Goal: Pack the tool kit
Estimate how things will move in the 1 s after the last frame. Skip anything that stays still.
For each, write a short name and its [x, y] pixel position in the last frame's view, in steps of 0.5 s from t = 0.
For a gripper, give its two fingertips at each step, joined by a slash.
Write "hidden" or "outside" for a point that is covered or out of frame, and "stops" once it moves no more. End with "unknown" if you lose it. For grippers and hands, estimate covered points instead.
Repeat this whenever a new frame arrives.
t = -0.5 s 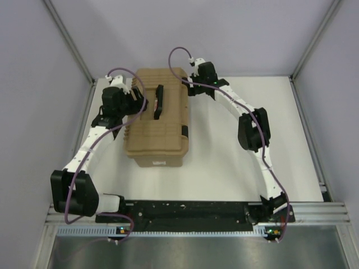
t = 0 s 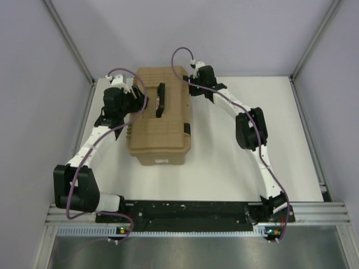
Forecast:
robot's left gripper: [138, 102]/[150, 100] [140, 100]/[155, 96] [126, 104]/[145, 98]
robot's right gripper: [186, 92]/[186, 92] [195, 103]/[196, 103] [237, 95]/[257, 99]

